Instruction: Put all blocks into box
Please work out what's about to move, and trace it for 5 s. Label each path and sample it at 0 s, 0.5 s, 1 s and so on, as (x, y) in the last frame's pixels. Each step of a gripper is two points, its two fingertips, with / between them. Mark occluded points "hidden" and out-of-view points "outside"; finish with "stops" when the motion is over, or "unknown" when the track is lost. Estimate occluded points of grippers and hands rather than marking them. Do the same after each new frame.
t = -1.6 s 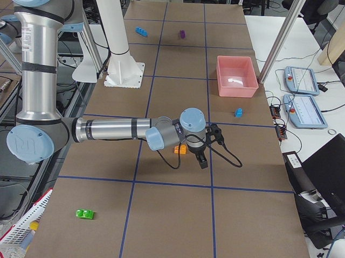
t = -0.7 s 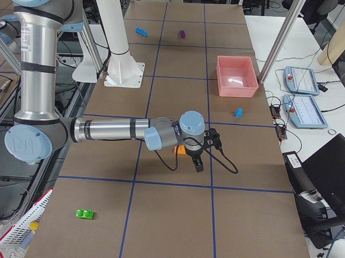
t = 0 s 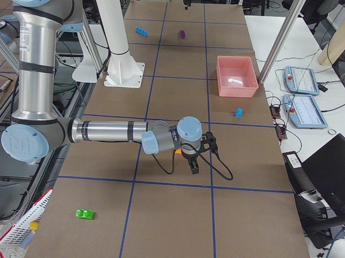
purple block: (182, 34) (182, 34) (182, 34) (182, 34) (182, 34) (182, 34) (184, 35) (192, 40) (207, 49) (223, 58) (228, 66)
robot's left gripper: (189, 11)/(186, 14) (189, 22)/(183, 25) (188, 28)/(180, 30) (188, 32)/(180, 33) (186, 33)/(179, 35) (185, 35)/(179, 36) (185, 37)/(182, 38) (197, 41)/(196, 43) (215, 55)/(215, 57) (227, 59)/(228, 62) (233, 60)/(234, 63)

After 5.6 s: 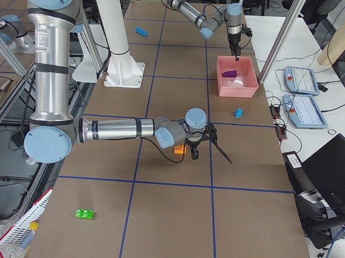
orange block: (180, 149) (180, 149) (179, 149) (177, 149) (176, 149) (198, 120) (221, 89) (229, 78) (230, 74) (230, 77) (228, 81)
robot's left gripper: (233, 57)/(237, 62) (232, 56)/(236, 61) (231, 55)/(235, 60) (225, 52)/(228, 57) (217, 47)/(220, 52) (203, 37)/(204, 41) (189, 28)/(187, 32) (179, 22)/(176, 26) (169, 23)/(164, 27) (159, 28)/(153, 32) (151, 30)/(145, 34)
robot's right gripper: (190, 141)/(194, 157) (186, 141)/(189, 155) (187, 143)/(188, 156) (185, 147)/(185, 153) (180, 147)/(180, 152) (202, 117)/(203, 122) (230, 83)/(229, 87) (240, 73)/(239, 76) (237, 72)/(235, 76) (238, 66)/(235, 75) (243, 67)/(240, 77)

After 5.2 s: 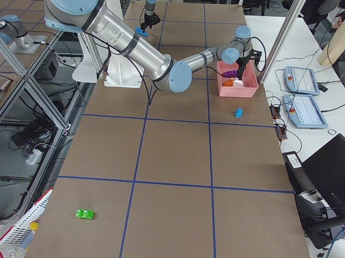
long blue block: (141, 32) (143, 32) (144, 32) (145, 31) (148, 31) (161, 33) (175, 34) (185, 35) hidden hidden hidden
small blue block: (238, 113) (238, 113) (238, 113) (238, 113) (238, 113) (238, 113) (238, 113) (239, 110) (243, 98) (247, 86) (247, 78)
robot's left gripper: (149, 30)/(143, 34) (144, 31)/(138, 35) (143, 32)/(139, 35) (144, 33)/(141, 34) (148, 33)/(146, 34) (157, 36)/(156, 37) (172, 36)/(171, 37) (192, 38)/(191, 39) (215, 47)/(215, 48) (235, 54)/(236, 56) (243, 53)/(245, 55)
robot's right gripper: (244, 72)/(241, 82) (244, 87)/(241, 98) (241, 97)/(239, 108) (237, 105)/(236, 116) (236, 108)/(235, 119) (237, 107)/(237, 117) (238, 107)/(238, 116) (238, 110)/(237, 117) (244, 105)/(244, 109) (249, 83)/(248, 86) (244, 76)/(244, 80)

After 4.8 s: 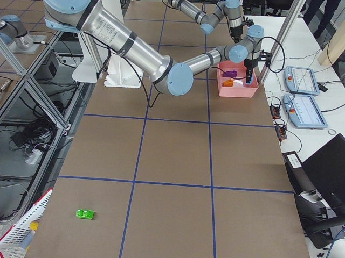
small blue block: (250, 80) (245, 76) (240, 73) (239, 71) stops
robot's left gripper: (241, 54)/(242, 55) (245, 46)/(249, 50) (244, 32)/(248, 34) (237, 30)/(241, 31) (226, 28)/(229, 29) (210, 21)/(211, 25) (197, 18)/(197, 24) stops
robot's right gripper: (247, 78)/(246, 82) (242, 74)/(241, 78) (239, 73)/(238, 78) (235, 68)/(232, 79) (211, 103)/(209, 117) (172, 149)/(170, 164) (134, 175)/(131, 192) (96, 197)/(89, 217) (92, 202)/(84, 222) (93, 205)/(85, 224) (87, 206)/(79, 223)

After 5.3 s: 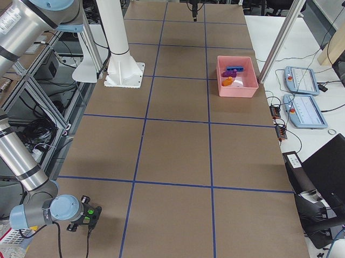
green block: (85, 214) (114, 199) (148, 166) (184, 125) (221, 84) (233, 72) (231, 76) (230, 79) stops
robot's left gripper: (196, 16)/(195, 23) (196, 17)/(195, 23) (195, 17)/(194, 23) (194, 17)/(193, 23) (190, 16)/(189, 22) (188, 16)/(187, 22) (186, 16)/(184, 21) (192, 8)/(189, 13) outside/(195, 4) stops
robot's right gripper: (88, 209)/(84, 217) (113, 192)/(111, 199) (185, 149)/(184, 155) (224, 93)/(223, 98) (232, 70)/(232, 73) (233, 64)/(233, 69) (222, 70)/(221, 80) (205, 108)/(206, 122) (189, 142)/(191, 159) (185, 148)/(186, 166) (186, 148)/(187, 166)

